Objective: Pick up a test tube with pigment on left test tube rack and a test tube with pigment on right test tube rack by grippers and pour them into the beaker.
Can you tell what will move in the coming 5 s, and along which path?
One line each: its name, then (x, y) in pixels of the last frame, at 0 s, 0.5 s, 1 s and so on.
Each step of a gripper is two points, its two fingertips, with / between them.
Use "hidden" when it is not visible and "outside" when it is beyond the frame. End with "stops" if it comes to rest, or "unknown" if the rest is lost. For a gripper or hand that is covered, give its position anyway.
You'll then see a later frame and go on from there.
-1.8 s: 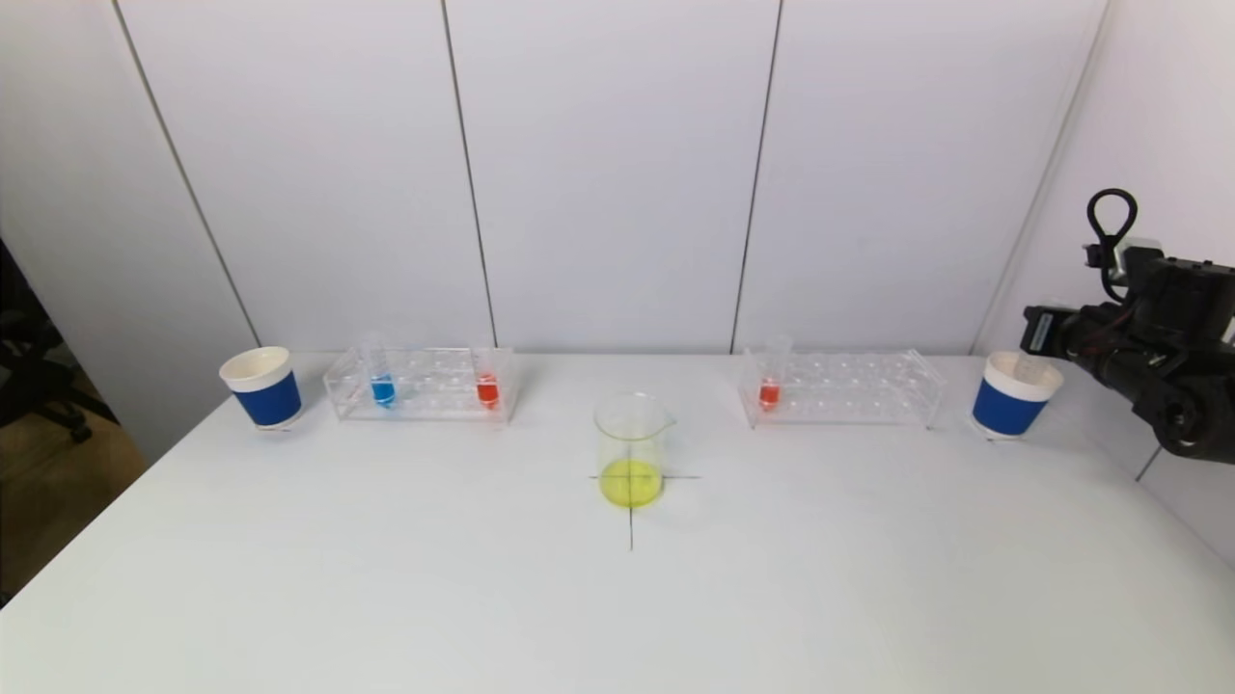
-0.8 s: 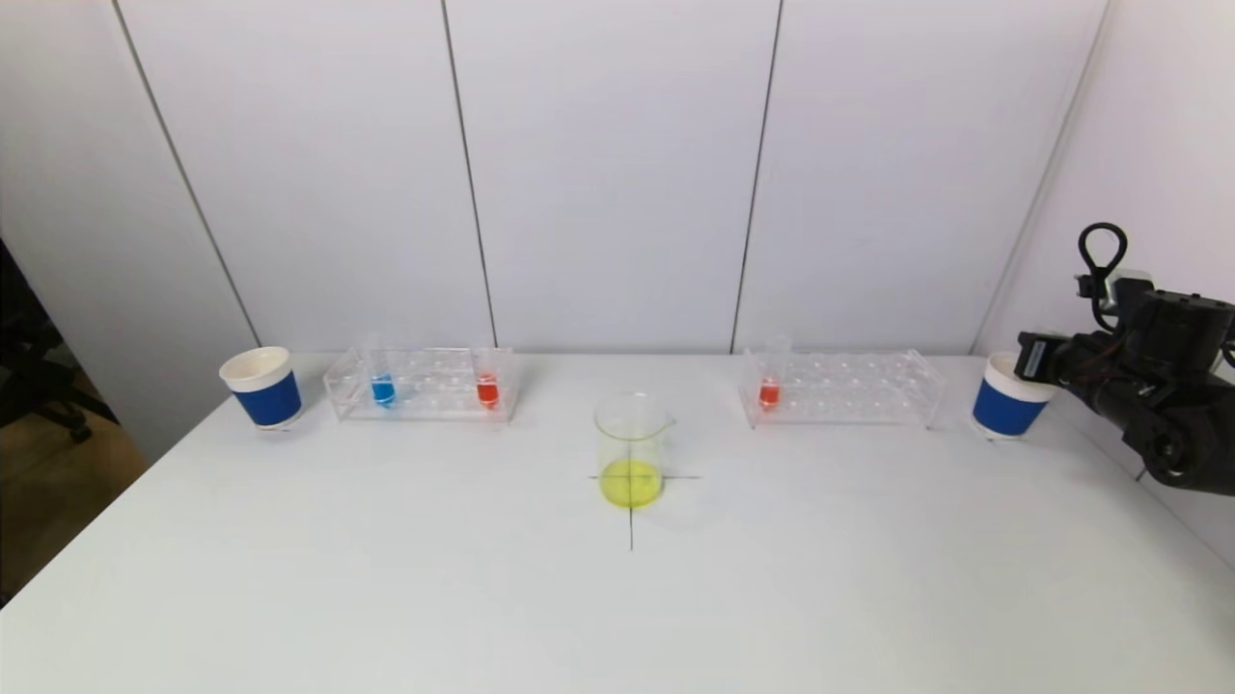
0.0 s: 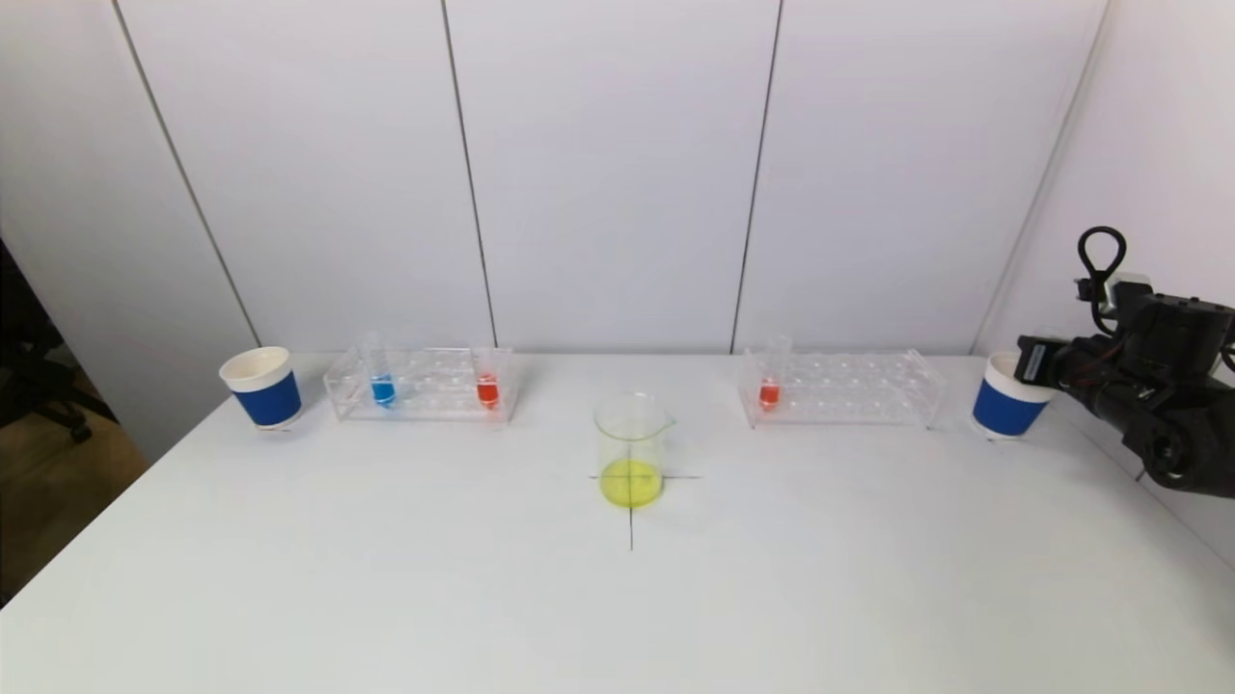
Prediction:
robot's right gripper: (1032, 336)/(1054, 339) (1031, 335)/(1056, 339) (1007, 331)/(1080, 342) (1000, 330)/(1088, 343) (983, 315)/(1073, 327) (996, 314)/(1098, 327) (1144, 340)/outside outside outside outside outside

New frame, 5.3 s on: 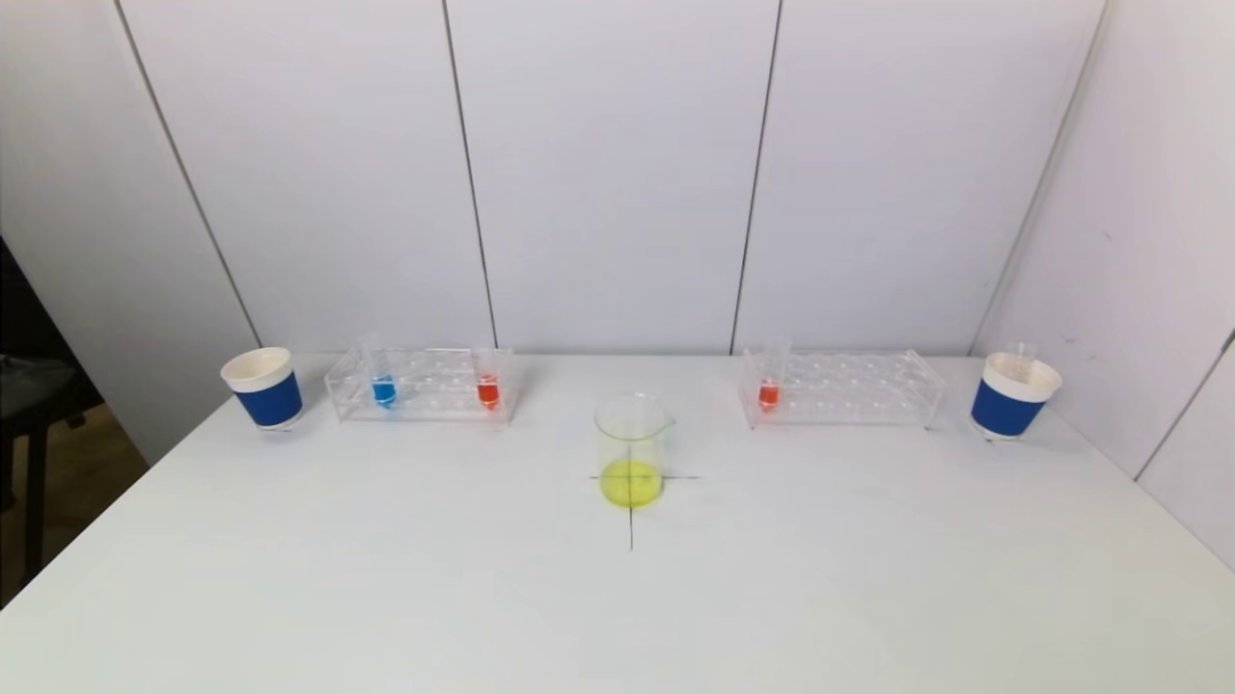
robot's left gripper: outside outside outside outside outside outside outside/(130, 219) (167, 244)/(277, 247) (241, 286)/(329, 289) (281, 322)/(359, 325) (299, 344)/(373, 347)

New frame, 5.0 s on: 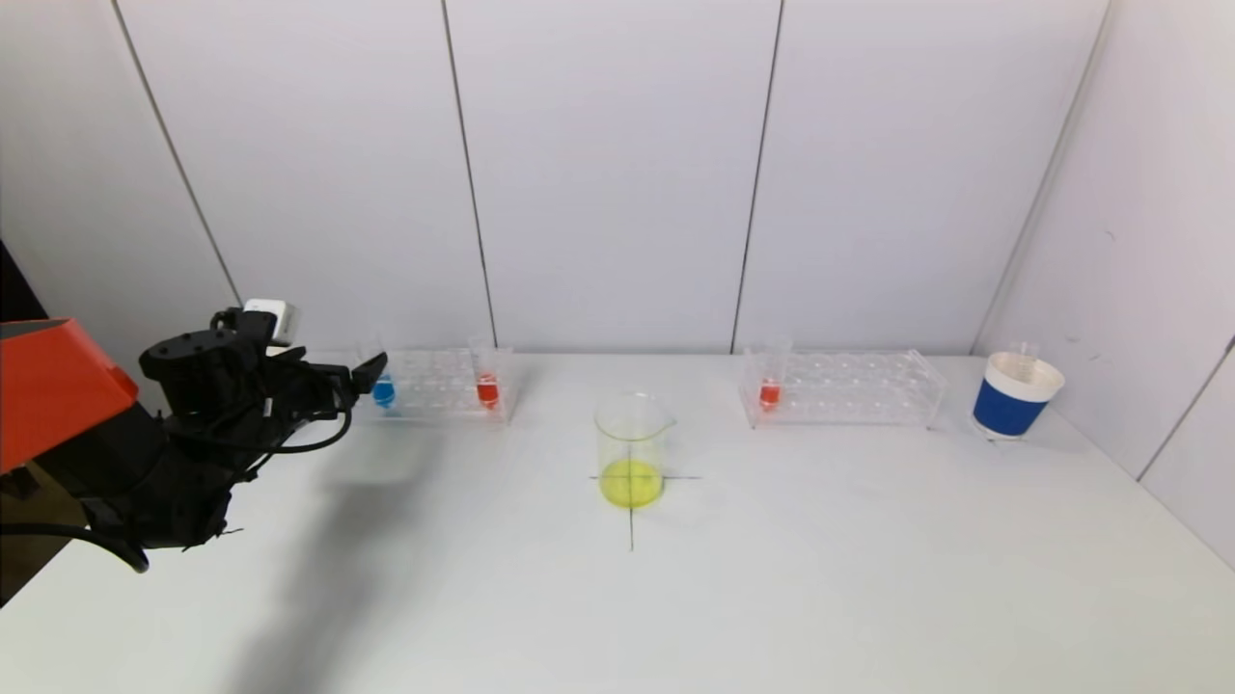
robot's left gripper: (299, 344)/(373, 347) (304, 345)/(377, 348) (310, 336)/(382, 340) (318, 333)/(389, 337) (324, 331)/(394, 336) (328, 332)/(397, 336) (328, 331)/(398, 335) (329, 333)/(399, 337) (333, 333)/(396, 338) (356, 335)/(373, 336) (357, 335)/(372, 336)

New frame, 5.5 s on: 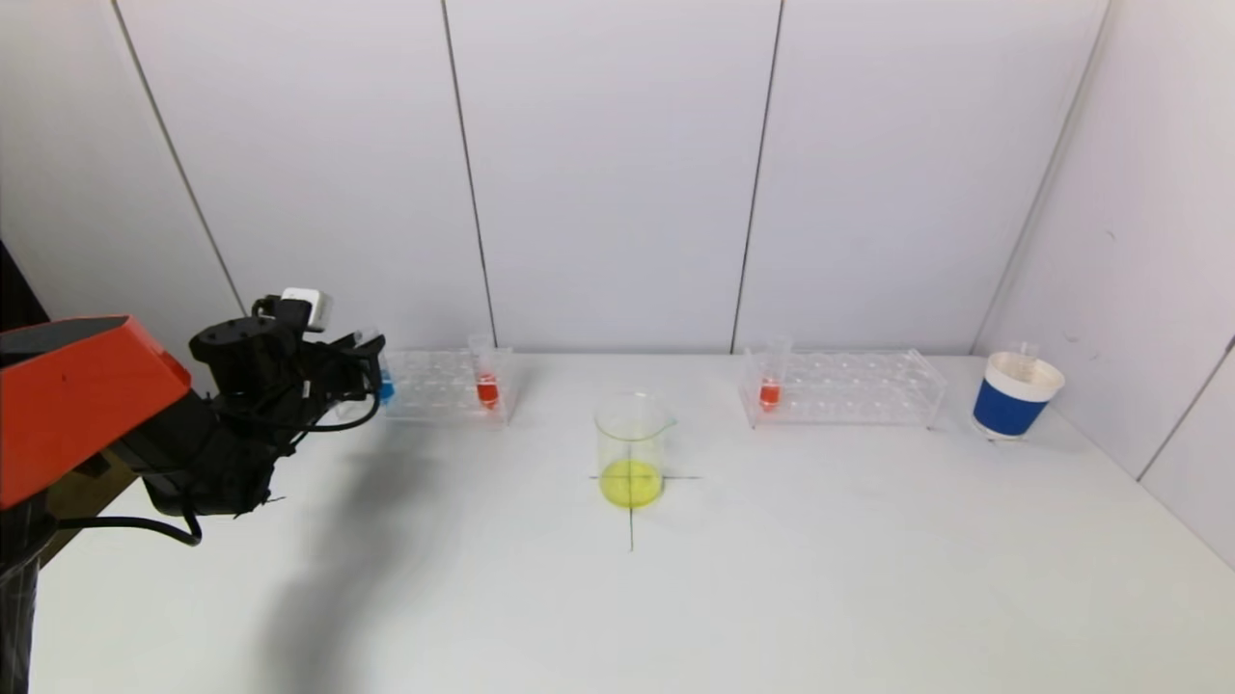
test tube with blue pigment: (376, 366) (372, 335) (368, 304) (370, 272) (396, 233) (440, 207) (516, 215) (548, 243) (569, 254) (594, 256) (609, 264)
robot's left gripper: (356, 331)/(371, 332) (349, 308)/(365, 310) (342, 274)/(358, 274) (343, 230)/(360, 231) (372, 181)/(390, 183) (418, 143)/(437, 148) (512, 151)/(530, 159) (550, 197)/(568, 206) (582, 191)/(597, 206) (608, 206)/(620, 224) (627, 222)/(636, 243)

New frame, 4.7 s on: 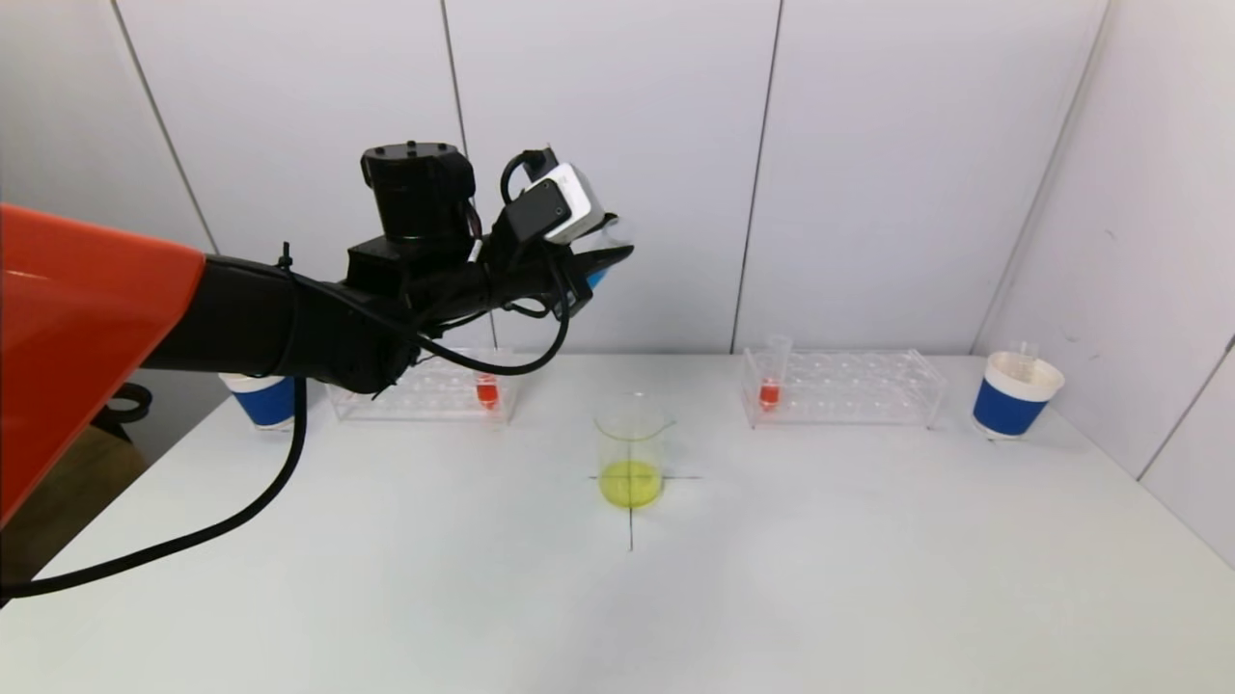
test tube with blue pigment: (602, 256) (611, 268) (617, 280) (617, 291) (611, 300) (605, 315) (601, 322) (600, 333) stops
robot's left gripper: (616, 211)/(627, 231) (632, 228)/(640, 250) (642, 242)/(648, 266) (634, 264)/(639, 286) (626, 276)/(630, 297) (616, 291)/(620, 313) (610, 299)/(614, 320) (612, 316)/(614, 336) (613, 333)/(614, 352) stops

